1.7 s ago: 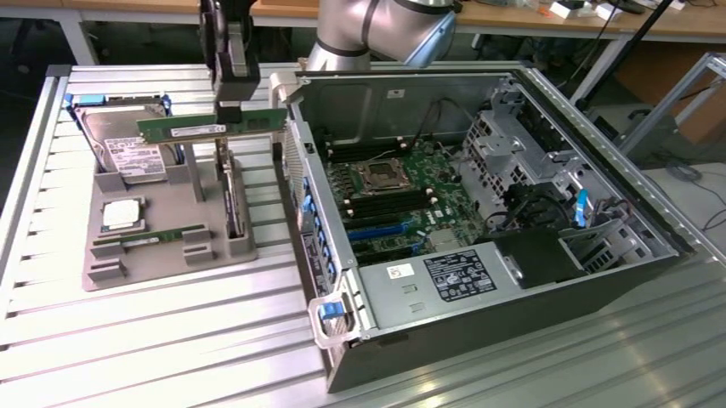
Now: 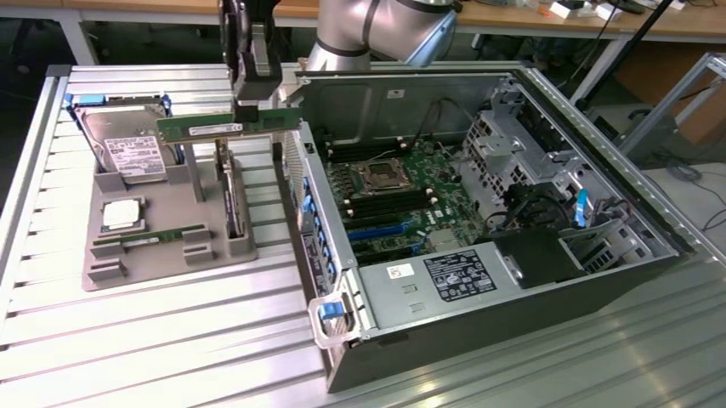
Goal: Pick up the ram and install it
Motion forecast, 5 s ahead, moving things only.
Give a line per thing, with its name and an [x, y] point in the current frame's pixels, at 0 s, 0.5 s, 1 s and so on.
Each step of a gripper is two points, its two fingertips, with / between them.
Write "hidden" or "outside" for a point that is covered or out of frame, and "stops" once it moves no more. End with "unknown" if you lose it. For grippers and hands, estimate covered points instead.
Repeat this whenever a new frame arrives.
green RAM stick: [230, 125] [237, 124] [244, 124] [248, 124] [258, 123] [265, 123] [274, 122] [281, 121] [293, 121] [302, 120] [309, 120]
gripper: [243, 115]/[243, 117] [249, 115]/[249, 117] [255, 115]/[255, 116] [260, 114]/[261, 116] [269, 114]/[270, 116] [277, 113]/[278, 115] [286, 113]/[287, 114] [293, 112]/[294, 114] [304, 112]/[305, 113] [313, 111]/[314, 113] [320, 111]/[321, 112]

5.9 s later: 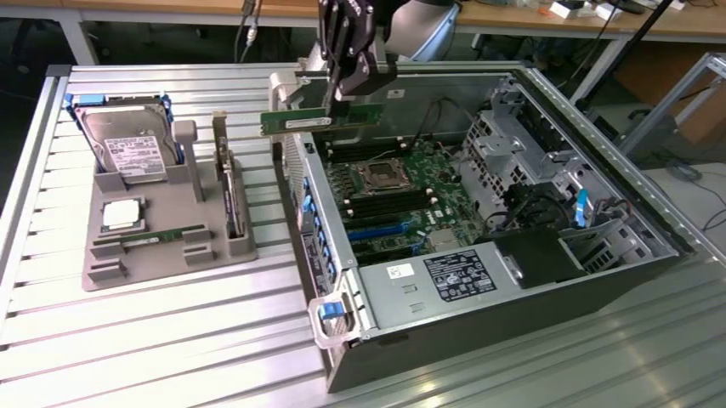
green RAM stick: [322, 119] [328, 119] [337, 118] [347, 117] [355, 117] [361, 117] [370, 116] [377, 116] [385, 115] [394, 114] [402, 114]
gripper: [332, 110]/[333, 112] [340, 110]/[341, 111] [348, 109]/[349, 111] [356, 109]/[356, 110] [366, 108]/[367, 110] [374, 108]/[375, 109] [381, 107]/[382, 109] [390, 107]/[391, 108] [398, 106]/[399, 108] [407, 106]/[407, 107] [415, 105]/[416, 107]

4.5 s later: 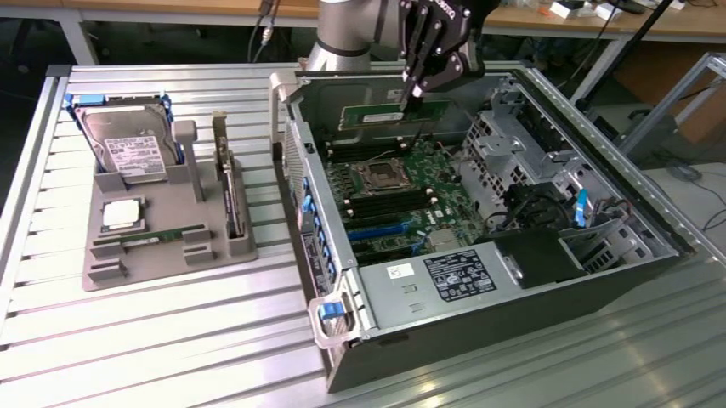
green RAM stick: [394, 114] [402, 114] [410, 114] [418, 113] [425, 113] [432, 112] [439, 112] [446, 111] [453, 111] [459, 110] [466, 109]
gripper: [407, 106]/[407, 107] [415, 105]/[416, 107] [423, 105]/[424, 106] [431, 104]/[432, 106] [438, 104]/[439, 105] [444, 103]/[445, 105] [450, 103]/[451, 104] [457, 103]/[458, 104] [465, 102]/[466, 103] [471, 102]/[472, 103] [478, 101]/[480, 103]

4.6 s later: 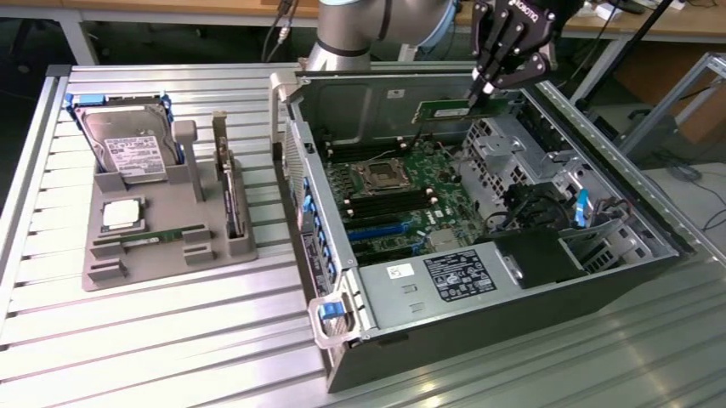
green RAM stick: [461, 110] [468, 109] [475, 109] [482, 108] [489, 108] [487, 109] [482, 111] [478, 113] [474, 115] [471, 118] [468, 121]
gripper: [473, 101]/[474, 103] [479, 101]/[481, 103] [488, 101]/[489, 102] [498, 100]/[499, 101] [503, 100]/[504, 101] [503, 100]/[504, 101] [501, 100]/[502, 101] [490, 104]/[492, 105] [484, 108]/[485, 109] [480, 111]/[481, 112] [476, 113]/[477, 115]

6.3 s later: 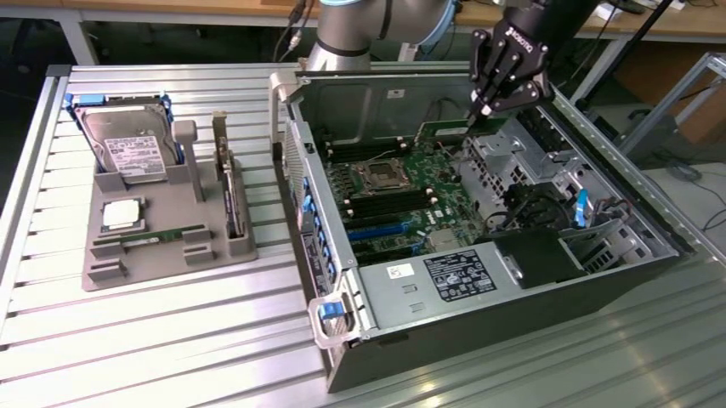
green RAM stick: [462, 129] [460, 132] [457, 135] [455, 137] [454, 141] [453, 143] [451, 146] [450, 149] [448, 151] stops
gripper: [471, 121]/[472, 123] [470, 125]/[471, 126] [468, 128]/[469, 129] [467, 130]/[468, 132] [465, 133]/[466, 135] [463, 136]/[464, 138] [462, 139]/[463, 141] [460, 142]/[461, 144] [459, 145]/[460, 146] stops

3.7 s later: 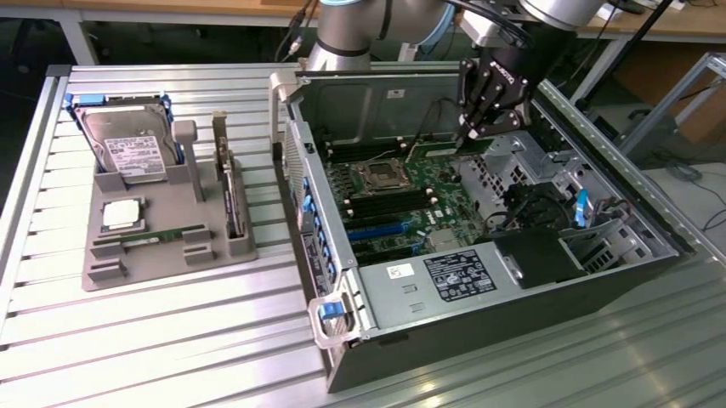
green RAM stick: [449, 150] [448, 152] [447, 155] [446, 157] [444, 159] [443, 161] [443, 163] [442, 165] [440, 167] stops
gripper: [460, 143]/[461, 145] [458, 146]/[460, 147] [457, 148]/[458, 149] [457, 149]/[458, 151] [455, 152]/[456, 153] [454, 154]/[455, 156] [453, 156]/[454, 158] [452, 158]/[453, 159] [451, 160]/[452, 161] stops

